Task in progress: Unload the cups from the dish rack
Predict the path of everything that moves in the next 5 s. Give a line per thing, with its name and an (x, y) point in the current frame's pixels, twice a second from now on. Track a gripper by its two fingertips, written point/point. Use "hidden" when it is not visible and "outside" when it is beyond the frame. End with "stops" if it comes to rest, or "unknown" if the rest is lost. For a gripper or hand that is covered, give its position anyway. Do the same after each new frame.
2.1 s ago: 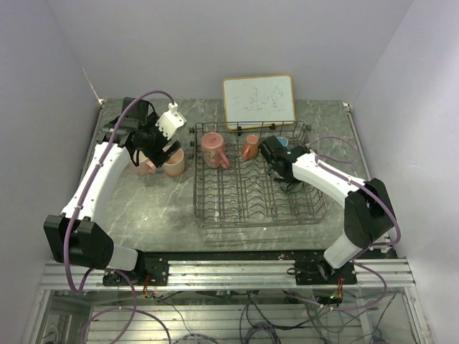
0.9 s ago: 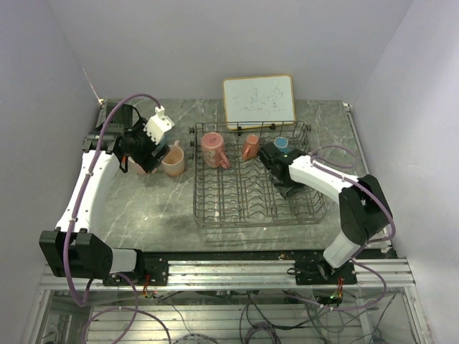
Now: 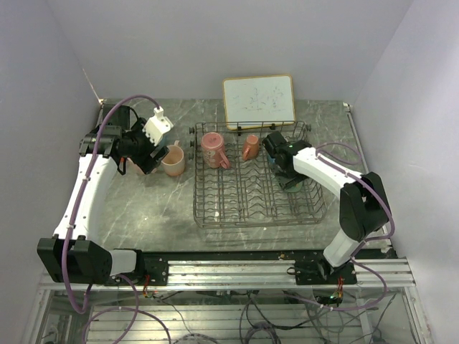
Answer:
robot's right gripper: (277, 175)/(284, 186) (279, 175)/(284, 187) (280, 178)/(284, 187) (285, 187)/(290, 195) (283, 194)/(289, 200) (279, 185)/(287, 191) (276, 183)/(283, 190) (282, 189)/(289, 197) (287, 191)/(291, 196) (288, 189)/(295, 196) (289, 193)/(290, 194)

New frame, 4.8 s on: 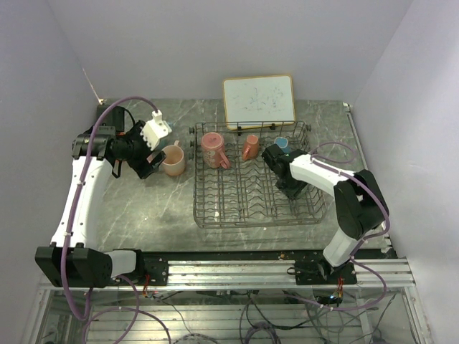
green cup: (296, 186) (285, 182) (249, 173) (200, 169) (189, 173) (184, 175) (173, 178) (159, 194) (168, 201) (175, 199) (173, 196)
robot's left gripper: (145, 149)/(158, 169) (147, 151)/(160, 172) (159, 163)/(168, 186) (165, 161)/(173, 186) (168, 150)/(178, 176) (175, 155)/(179, 167) (171, 160)/(171, 161) (152, 190)/(152, 190) (162, 195)/(163, 196) (167, 187)/(172, 195) (159, 157)/(172, 176)
robot's right gripper: (287, 192)/(293, 197) (287, 189)/(288, 190) (250, 190)/(252, 191) (198, 181)/(199, 182) (195, 193)/(196, 194) (186, 193)/(186, 193) (187, 179)/(189, 191) (243, 152)/(256, 165) (266, 164)/(286, 174) (274, 164)/(298, 174) (273, 158)/(294, 166)

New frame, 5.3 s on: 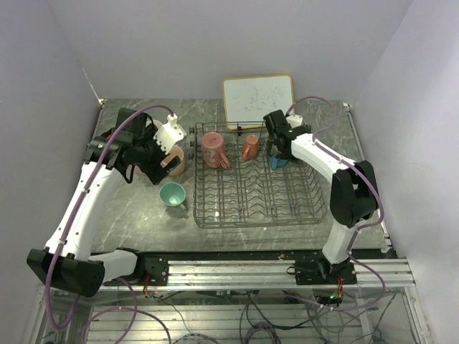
blue mug with yellow flower: (280, 151) (280, 151) (278, 146) (261, 137) (231, 148) (200, 158) (191, 164) (178, 165) (116, 173) (107, 182) (111, 170)
robot's left gripper: (153, 154)/(169, 175) (152, 155)/(169, 176) (153, 159)/(169, 180) (160, 158)/(175, 181) (164, 155)/(179, 180) (164, 140)/(179, 166) (179, 148)/(184, 160) (171, 152)/(173, 154) (98, 170)/(100, 171) (97, 183)/(99, 183) (103, 170)/(105, 170)
robot's right gripper: (274, 154)/(291, 159) (277, 156)/(282, 158) (277, 149)/(279, 149) (269, 137)/(271, 138) (236, 156)/(237, 157) (208, 166)/(208, 168) (201, 174)/(200, 176) (210, 158)/(209, 171) (243, 145)/(251, 157) (251, 150)/(265, 161) (252, 152)/(269, 163)

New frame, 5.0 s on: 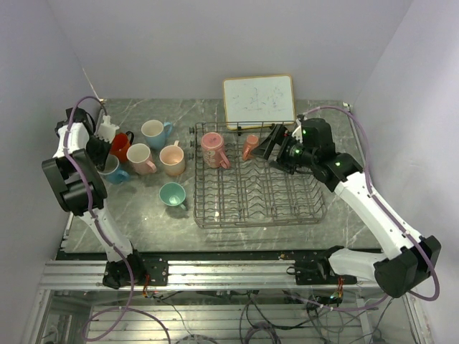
small salmon mug: (250, 147) (250, 147) (250, 147) hidden (250, 147) (250, 146) (249, 141) (235, 131) (203, 151) (182, 158) (172, 159)
robot's left gripper: (104, 169)/(105, 169) (103, 162)/(107, 164) (96, 156)/(112, 163) (80, 134)/(102, 146) (94, 137)/(116, 151) (100, 142)/(121, 156) (115, 149)/(134, 165) (141, 151)/(155, 171) (151, 141)/(163, 168) (156, 136)/(169, 166) (162, 146)/(166, 155)
robot's right gripper: (252, 152)/(269, 163) (250, 150)/(269, 161) (243, 147)/(265, 156) (237, 148)/(256, 151) (242, 151)/(253, 152) (245, 151)/(250, 152) (247, 144)/(249, 144) (236, 136)/(238, 137) (210, 162)/(211, 164) (193, 164)/(193, 165) (182, 165)/(182, 167)

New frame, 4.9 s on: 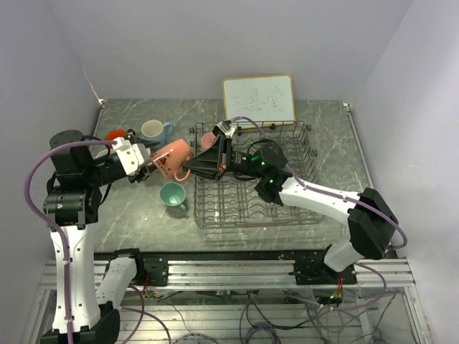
small salmon mug: (172, 159) (165, 162) (141, 180) (139, 191) stops
large pink patterned mug: (214, 150) (214, 150) (214, 150) (214, 150) (214, 150) (214, 150) (214, 150) (214, 149) (212, 136) (195, 146) (179, 156)
robot's left gripper: (160, 142)/(168, 159) (158, 149)/(159, 151) (133, 177)/(134, 178) (131, 188)/(132, 189) (129, 183)/(140, 192) (126, 161)/(142, 177) (135, 155)/(151, 171) (140, 159)/(156, 177) (144, 163)/(157, 187) (148, 148)/(162, 174) (149, 145)/(164, 170)
robot's right gripper: (183, 165)/(183, 167) (187, 159)/(184, 172) (224, 150)/(234, 161) (227, 154)/(247, 159) (225, 161)/(245, 158) (215, 163)/(232, 155) (218, 167)/(225, 162) (223, 163)/(225, 161) (219, 154)/(222, 153) (194, 168)/(196, 169) (182, 172)/(182, 174)

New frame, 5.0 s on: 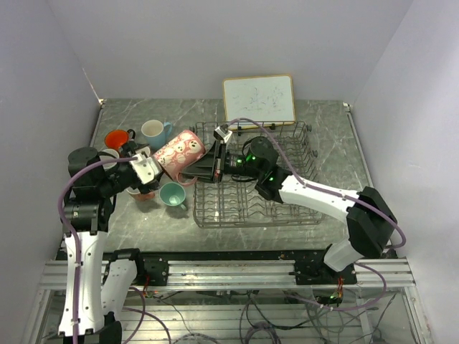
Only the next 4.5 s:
large pink patterned mug: (179, 156) (170, 162) (158, 167) (97, 177) (97, 193) stops
robot's left gripper: (149, 145)/(164, 170) (152, 145)/(163, 165) (148, 152)/(150, 155) (74, 170)/(78, 172) (83, 195)/(86, 197) (87, 194)/(90, 195) (87, 194)/(91, 195) (71, 179)/(93, 188) (101, 162)/(126, 168) (141, 177)/(162, 183)
robot's right gripper: (182, 173)/(182, 175) (171, 181)/(170, 182) (169, 179)/(168, 194) (212, 156)/(213, 167) (218, 160)/(226, 170) (223, 162)/(234, 172) (225, 161)/(237, 172) (241, 152)/(258, 162) (302, 152)/(330, 164) (332, 178)/(355, 193)

